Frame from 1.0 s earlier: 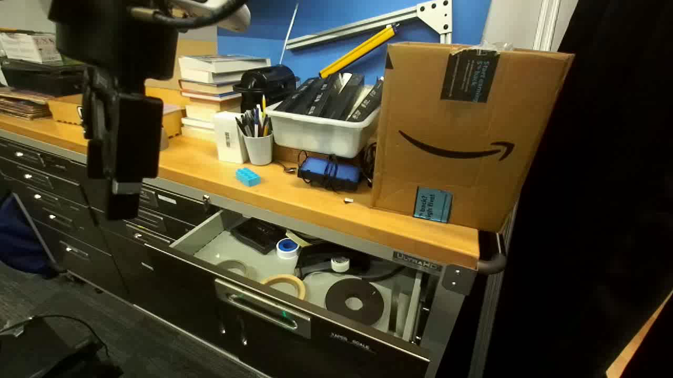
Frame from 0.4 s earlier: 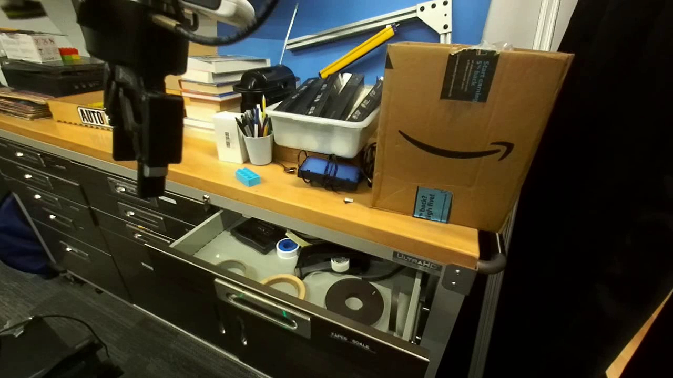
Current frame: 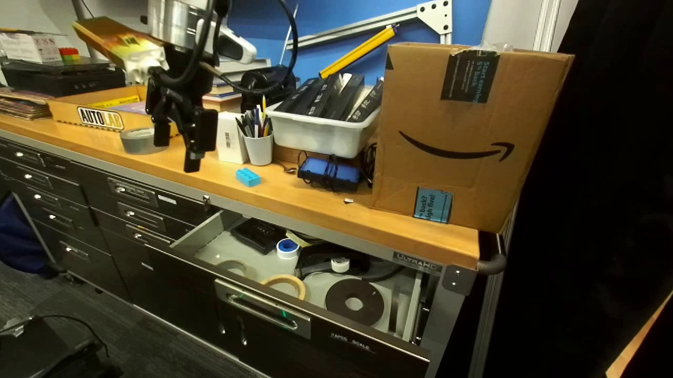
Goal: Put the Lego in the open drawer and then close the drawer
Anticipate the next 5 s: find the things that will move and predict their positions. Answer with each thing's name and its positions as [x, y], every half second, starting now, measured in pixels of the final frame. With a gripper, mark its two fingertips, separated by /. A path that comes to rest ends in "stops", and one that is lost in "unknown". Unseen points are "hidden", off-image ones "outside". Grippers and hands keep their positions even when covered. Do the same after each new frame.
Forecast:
blue Lego brick: [248, 177] [248, 177] [248, 177] [249, 180] [250, 182] [250, 192] [248, 232] [252, 259] [271, 259] [276, 259] [283, 250]
gripper: [191, 172]/[163, 148] [216, 183]/[188, 167] [249, 176]/[223, 162] [266, 179]/[242, 166] [268, 186]/[248, 175] [266, 194]/[250, 183] [263, 232]/[250, 216] [257, 255]/[244, 229] [240, 284]/[223, 257] [219, 340]/[205, 309] [238, 345]/[230, 316]

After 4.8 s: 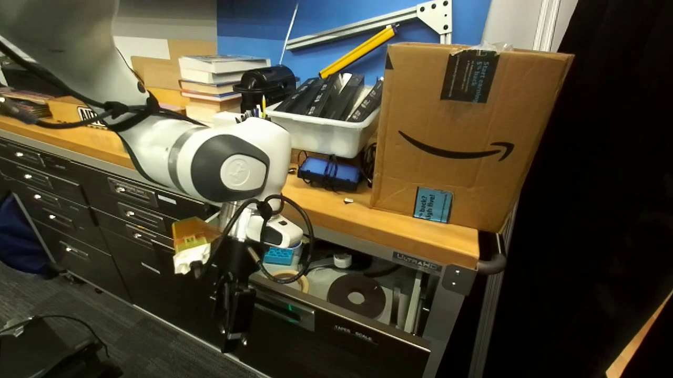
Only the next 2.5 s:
blue Lego brick: [279, 255] [289, 243] [297, 236] hidden hidden hidden
black drawer with metal handle: [298, 286] [306, 274] [313, 265] [315, 261] [317, 257] [319, 254]
gripper: [227, 350]/[217, 319] [248, 333]/[242, 309] [253, 304]/[249, 287] [262, 274]/[257, 259] [261, 268]/[255, 252] [238, 237]/[222, 222]

